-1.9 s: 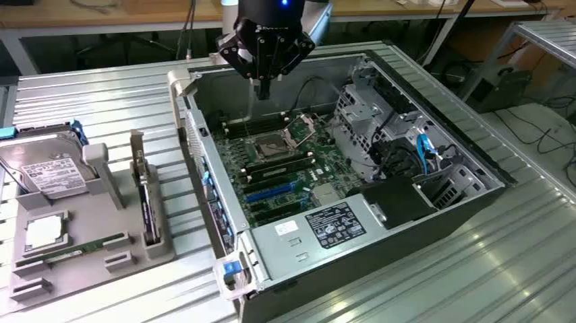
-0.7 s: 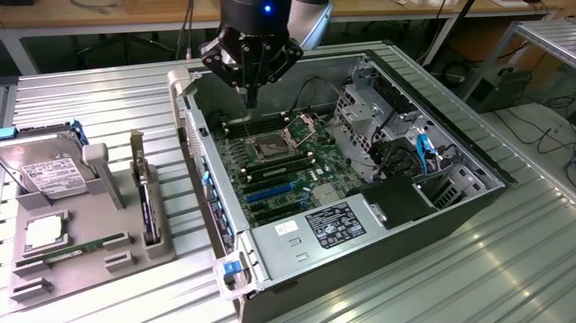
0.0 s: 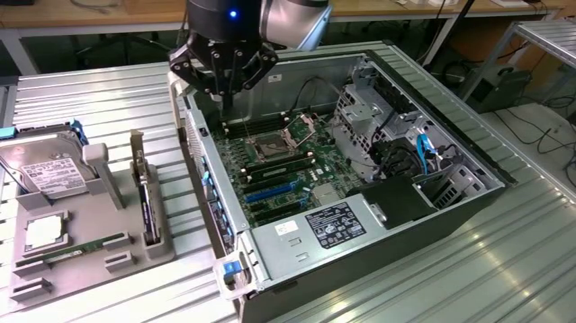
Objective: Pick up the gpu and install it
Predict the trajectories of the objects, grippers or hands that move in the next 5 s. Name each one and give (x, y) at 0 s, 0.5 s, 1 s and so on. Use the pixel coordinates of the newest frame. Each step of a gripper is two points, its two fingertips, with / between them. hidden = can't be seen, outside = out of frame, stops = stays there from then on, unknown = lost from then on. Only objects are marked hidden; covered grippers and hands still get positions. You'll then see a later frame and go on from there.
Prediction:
gripper: (225, 113)/(225, 113) (209, 119)/(209, 119) (181, 130)/(181, 130) (164, 137)/(164, 137) (150, 144)/(150, 144) (147, 146)/(147, 146) (147, 146)/(147, 146) (147, 146)/(147, 146) (147, 146)/(147, 146) (140, 151)/(137, 152) (145, 157)/(123, 160)

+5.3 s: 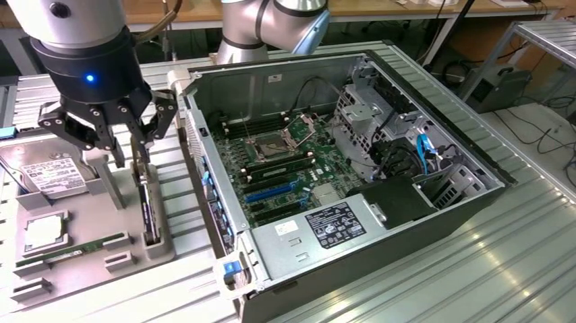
gripper: (146, 159)/(124, 163) (148, 165)/(127, 169) (149, 170)/(129, 173) (150, 174)/(129, 177) (151, 177)/(131, 181) (152, 181)/(133, 185) (153, 185)/(134, 189) (155, 189)/(136, 192) (156, 193)/(137, 196) (156, 196)/(138, 200) (156, 198)/(137, 202)

